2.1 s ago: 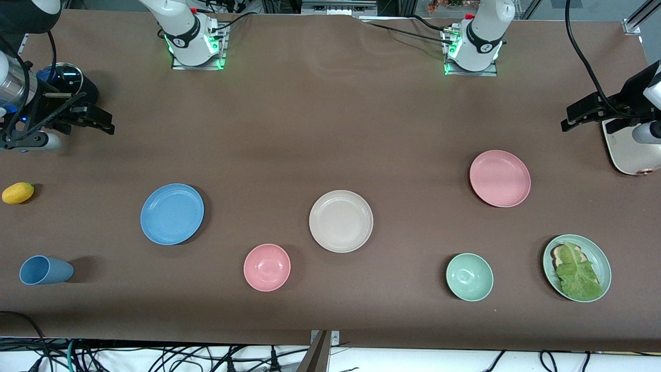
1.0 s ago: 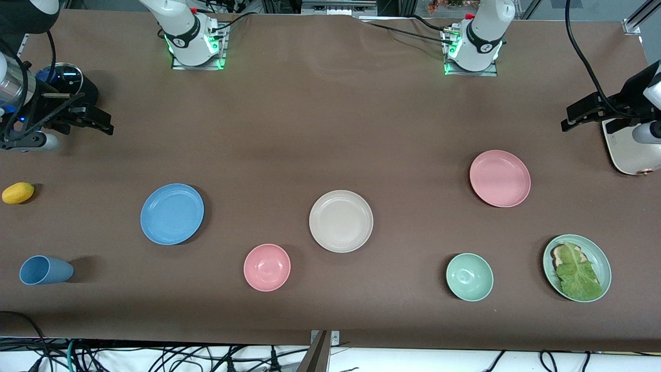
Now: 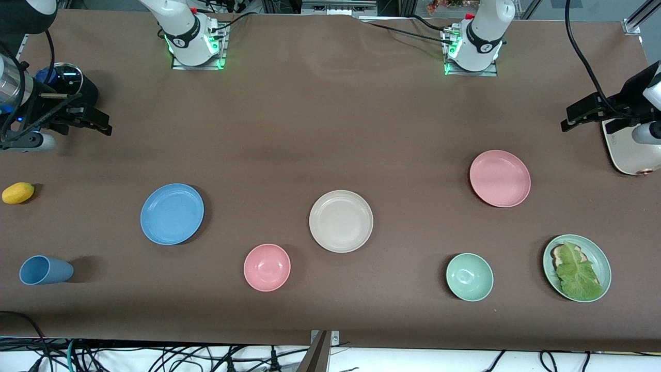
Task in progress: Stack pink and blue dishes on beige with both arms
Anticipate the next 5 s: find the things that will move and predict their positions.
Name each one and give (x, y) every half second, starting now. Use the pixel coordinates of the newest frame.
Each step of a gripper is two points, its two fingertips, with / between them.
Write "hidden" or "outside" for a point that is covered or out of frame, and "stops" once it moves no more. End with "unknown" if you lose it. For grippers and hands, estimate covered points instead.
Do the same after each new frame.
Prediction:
robot's left gripper: (564, 127)/(605, 129) (553, 140)/(592, 142) (528, 177)/(563, 178) (518, 190)/(552, 191) (537, 190)/(570, 193) (556, 179)/(585, 185) (541, 176)/(567, 181) (537, 178)/(562, 182) (528, 182)/(552, 186) (524, 183)/(547, 187) (520, 181)/(543, 184)

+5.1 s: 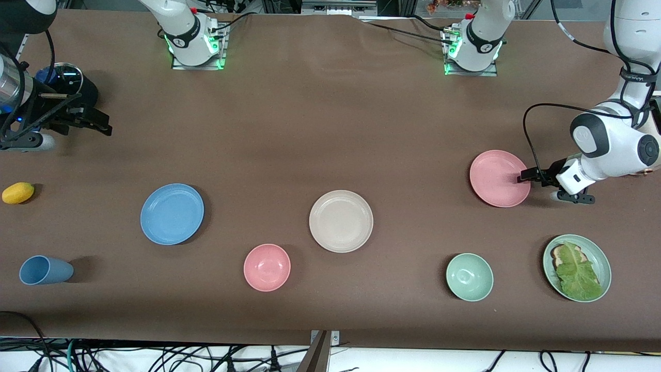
pink plate: (500, 179) (499, 179) (499, 180) (495, 180) (487, 182) (452, 188) (410, 195) (378, 203) (359, 209) (345, 213) (343, 214)
robot's left gripper: (520, 180)/(543, 184) (520, 181)/(535, 184) (525, 182)/(526, 182) (526, 180)/(527, 181) (523, 182)/(524, 182) (483, 187)/(484, 187) (440, 190)/(441, 190) (405, 194)/(407, 194) (385, 200)/(386, 199) (371, 201)/(373, 200) (371, 202)/(372, 202)
robot's right gripper: (69, 131)/(108, 132) (69, 132)/(108, 132) (66, 136)/(106, 136) (63, 147)/(103, 148) (67, 155)/(107, 156) (91, 178)/(126, 179) (91, 195)/(125, 192) (105, 218)/(135, 215) (121, 217)/(148, 215) (129, 210)/(151, 209) (136, 210)/(148, 209)

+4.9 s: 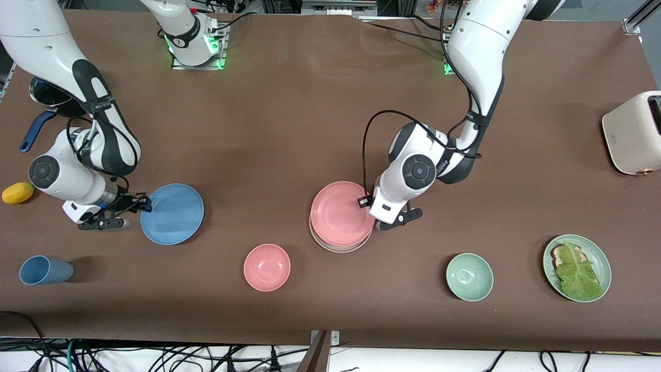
blue plate: (172, 214) (170, 214) (170, 209) (173, 215) (213, 212) (263, 208) (314, 203) (336, 206) (341, 215) stops
robot's left gripper: (370, 201)/(371, 201) (371, 204)/(372, 204) (368, 206)/(377, 203) (375, 214)/(385, 211) (409, 220)/(420, 219) (460, 224)/(477, 225) (504, 223)/(531, 225) (529, 204)/(562, 208) (562, 175)/(602, 180) (574, 153)/(617, 158) (585, 121)/(629, 125)
robot's right gripper: (135, 210)/(149, 209) (139, 209)/(146, 209) (140, 210)/(142, 210) (135, 218)/(136, 218) (163, 217)/(164, 217) (229, 202)/(230, 202) (284, 197)/(285, 197) (307, 197)/(308, 197) (309, 206)/(311, 206) (309, 208)/(310, 209) (300, 209)/(315, 212)

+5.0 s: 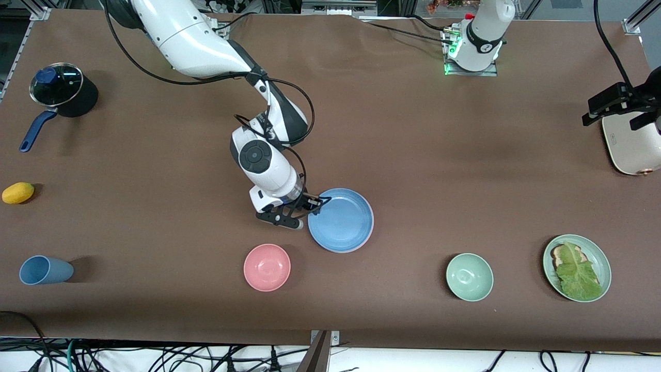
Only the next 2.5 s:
robot's right gripper: (300, 209)/(315, 212) (256, 216)/(285, 221) (150, 207)/(184, 210) (105, 155)/(143, 158) (82, 135)/(122, 137) (82, 136)/(122, 138)

